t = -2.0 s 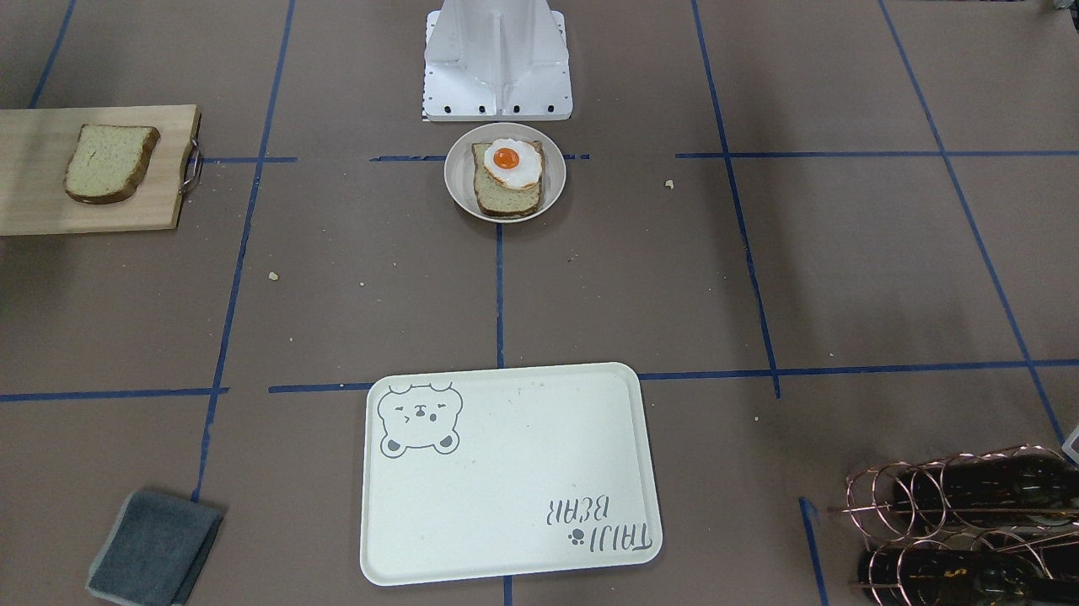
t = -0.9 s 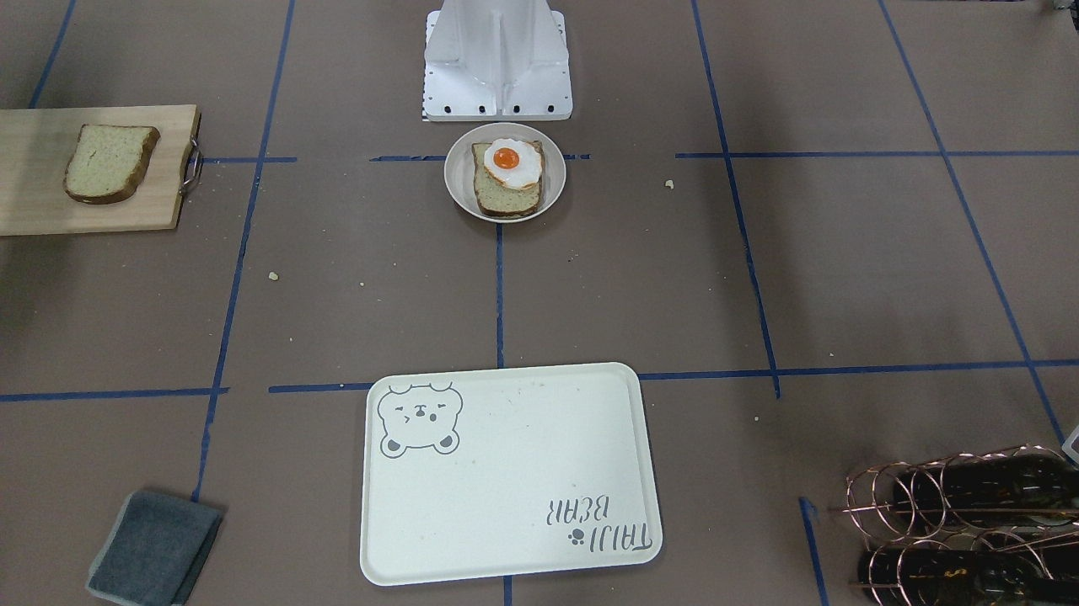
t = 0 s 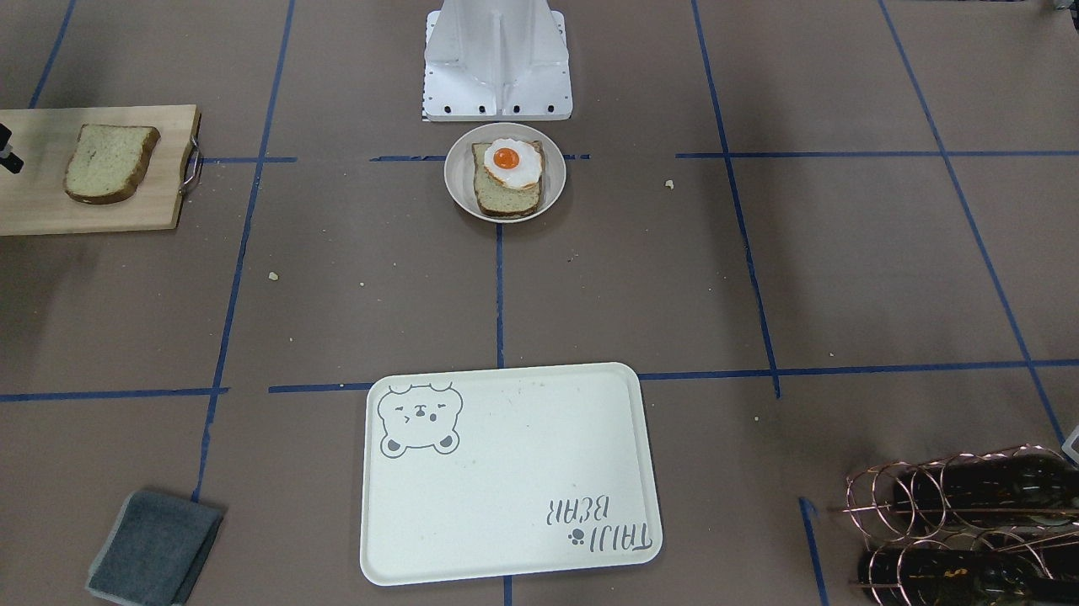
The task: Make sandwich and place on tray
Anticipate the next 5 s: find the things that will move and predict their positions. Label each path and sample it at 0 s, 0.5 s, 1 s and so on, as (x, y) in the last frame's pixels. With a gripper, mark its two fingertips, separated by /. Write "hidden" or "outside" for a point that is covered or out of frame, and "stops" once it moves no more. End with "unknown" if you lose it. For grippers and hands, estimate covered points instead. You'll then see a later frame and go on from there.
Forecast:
plain bread slice: (110, 162) (110, 162) (110, 162) (110, 162) (117, 158) (131, 152) (145, 145) (211, 147) (310, 159) (410, 171) (463, 170)
robot's right gripper: (18, 171)/outside (78, 185)/(34, 191) (93, 181)/(54, 186) (87, 180)/(63, 183) (86, 180)/(70, 182) (84, 176)/(80, 177) (108, 163)/(105, 164) (125, 155)/(123, 157) (240, 193)/(237, 195) (377, 199)/(374, 201) (462, 184)/(460, 185)

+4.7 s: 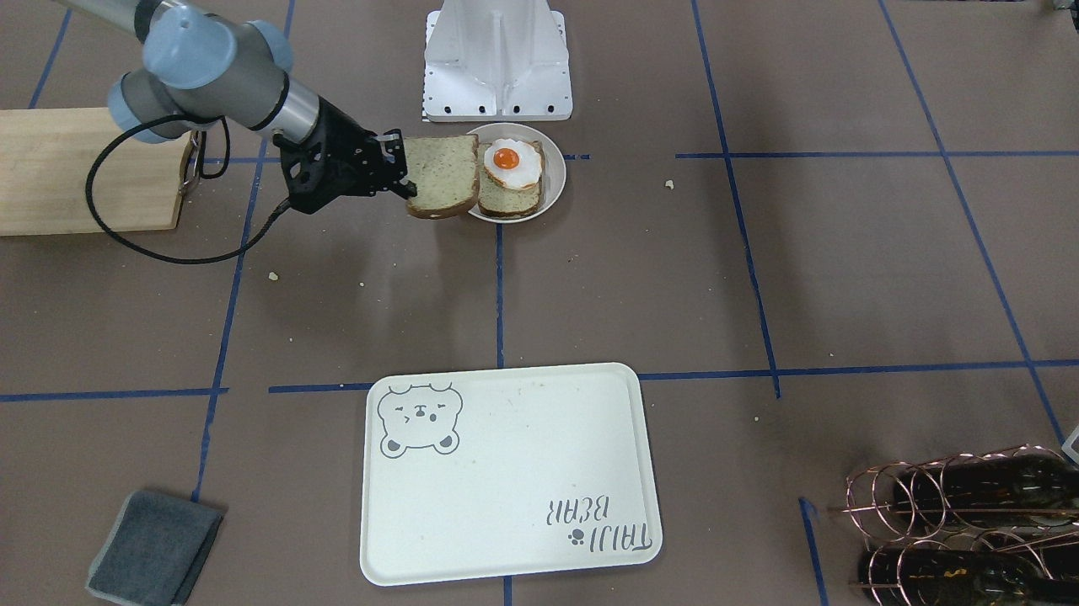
plain bread slice: (440, 175) (473, 168) (506, 160) stops
robot's left gripper: outside outside outside outside outside outside (953, 238)/(895, 196) (734, 229)/(686, 205) (631, 207)/(593, 196) (583, 195)/(555, 187) (567, 187)/(544, 181)
robot's right gripper: (415, 196)/(412, 198) (470, 181)/(467, 182) (481, 183)/(478, 184) (487, 189)/(462, 200) (423, 221)/(363, 238) (254, 266)/(182, 287) outside outside outside stops

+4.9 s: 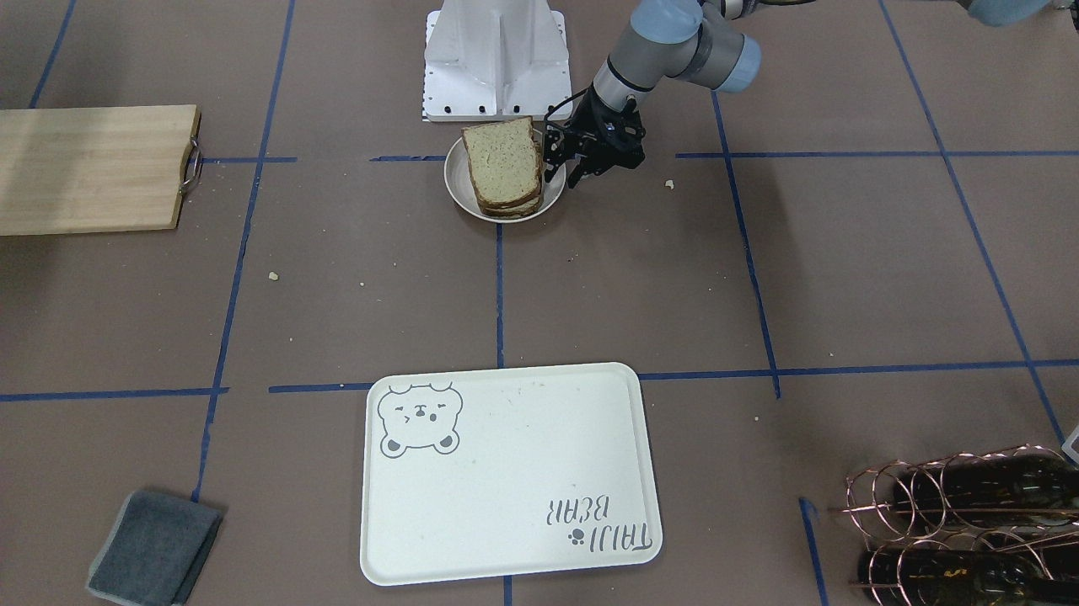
plain bread slice: (502, 162) (495, 166) (488, 170) (494, 278) (501, 389) (506, 464) (507, 471) stops
round white plate: (504, 172) (498, 172) (492, 172) (503, 277) (514, 386) (520, 458) (519, 463) stops
bread slice with egg topping: (507, 177) (502, 176) (496, 175) (506, 281) (516, 390) (522, 463) (521, 468) stops
robot's left gripper: (568, 187)/(543, 181) (558, 184)/(553, 183) (551, 178)/(549, 177) (562, 235)/(559, 234) (578, 384)/(575, 384) (592, 461)/(588, 461) (634, 468)/(591, 463) (792, 378)/(718, 360) (1011, 295)/(930, 272) outside/(1051, 214) outside

